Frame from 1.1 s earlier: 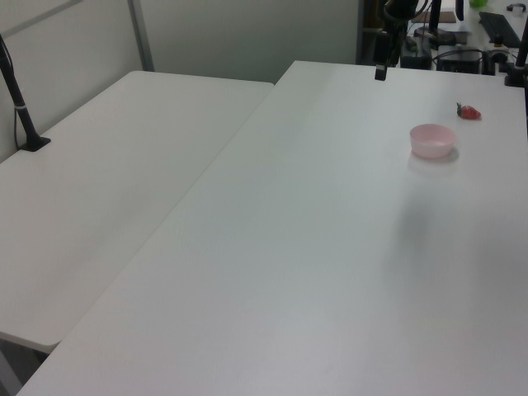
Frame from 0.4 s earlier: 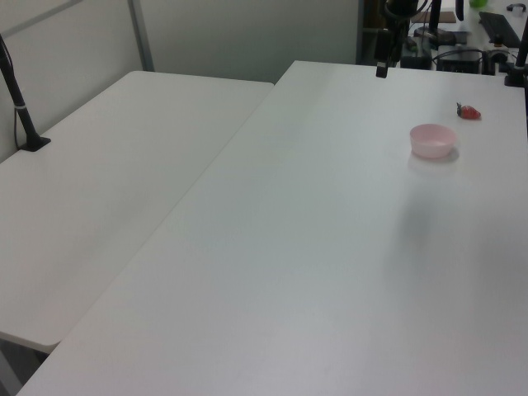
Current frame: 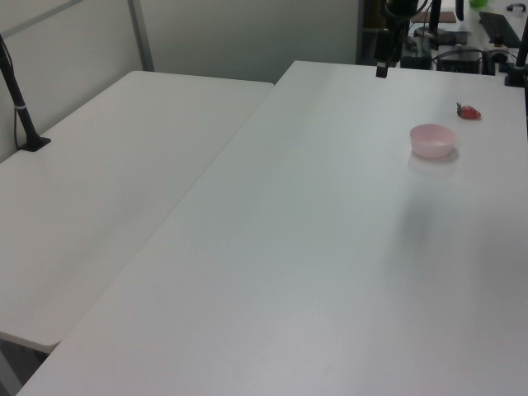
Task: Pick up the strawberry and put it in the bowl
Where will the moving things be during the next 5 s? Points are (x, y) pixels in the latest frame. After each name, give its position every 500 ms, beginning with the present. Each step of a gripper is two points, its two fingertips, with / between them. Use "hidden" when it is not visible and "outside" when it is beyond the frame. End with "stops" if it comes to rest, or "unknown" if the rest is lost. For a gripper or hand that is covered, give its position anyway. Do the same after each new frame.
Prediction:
gripper: (395, 62)/(383, 78) (396, 61)/(383, 76) (408, 53)/(403, 68) (457, 30)/(449, 44) (492, 57)/(484, 72) (488, 88)/(481, 104) (473, 108)/(466, 122) (461, 116)/(457, 124) (459, 116)/(456, 124) (465, 108)/(461, 122) (470, 111)/(469, 123)

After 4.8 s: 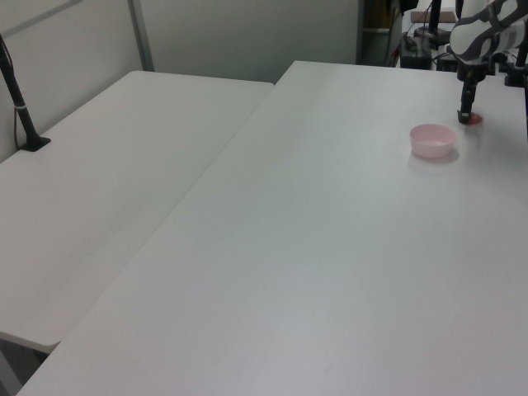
red strawberry: (470, 118) (470, 118) (469, 119) (468, 115) (435, 105) (430, 121) (428, 131) (431, 143) stops
gripper: (467, 110)/(465, 123) (473, 116)/(472, 124) (473, 118)/(473, 123) (473, 115)/(472, 120) (433, 108)/(431, 112) (419, 134)/(416, 139) (432, 130)/(431, 135) (437, 118)/(432, 130) (428, 71)/(414, 83) (433, 34)/(417, 44) (409, 36)/(397, 48)

